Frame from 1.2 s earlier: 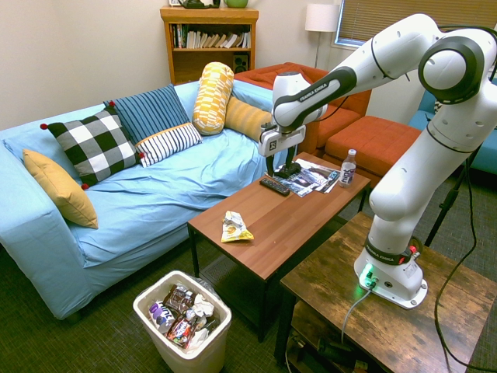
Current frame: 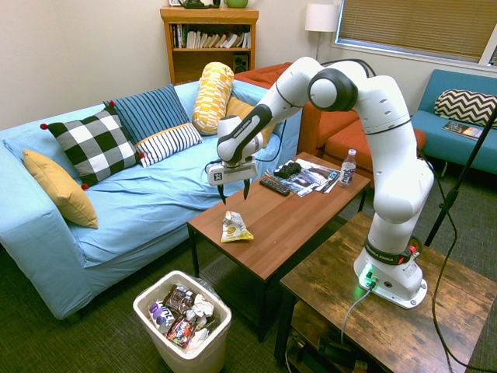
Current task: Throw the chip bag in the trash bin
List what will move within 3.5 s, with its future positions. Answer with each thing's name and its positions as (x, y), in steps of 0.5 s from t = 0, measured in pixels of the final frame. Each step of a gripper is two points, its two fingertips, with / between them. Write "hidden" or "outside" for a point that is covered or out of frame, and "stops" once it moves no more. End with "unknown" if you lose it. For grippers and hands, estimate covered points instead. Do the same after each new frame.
yellow chip bag: (235, 228) (235, 228) (236, 228) (236, 228) (237, 226) (232, 232) (217, 252) (201, 272)
robot gripper: (225, 204)/(245, 200) (223, 217)/(242, 211) (224, 223)/(241, 218) (224, 224)/(239, 220) (226, 221)/(234, 218) (221, 226)/(225, 223) (203, 246)/(206, 243) (185, 266)/(188, 263)

